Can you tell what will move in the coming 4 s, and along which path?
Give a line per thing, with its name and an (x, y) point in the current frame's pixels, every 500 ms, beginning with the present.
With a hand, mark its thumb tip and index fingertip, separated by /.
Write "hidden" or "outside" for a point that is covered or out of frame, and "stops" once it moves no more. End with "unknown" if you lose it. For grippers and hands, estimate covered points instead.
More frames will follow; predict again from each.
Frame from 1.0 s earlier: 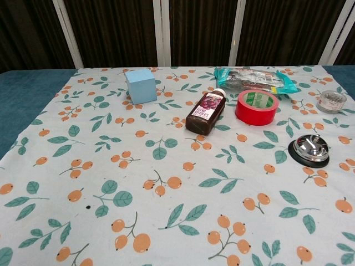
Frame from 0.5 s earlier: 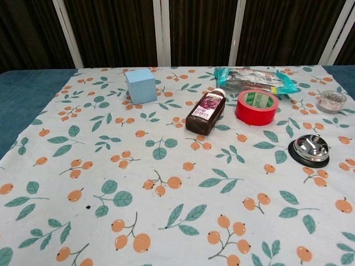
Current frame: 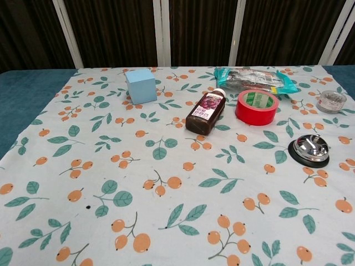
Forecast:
robot hand: outside (354, 99)/(344, 76) (345, 118)/(316, 98) (329, 129)/(299, 110) (324, 137)/(295, 118) (321, 141)/(290, 124) (322, 142)/(290, 125) (338, 105)/(304, 84) outside

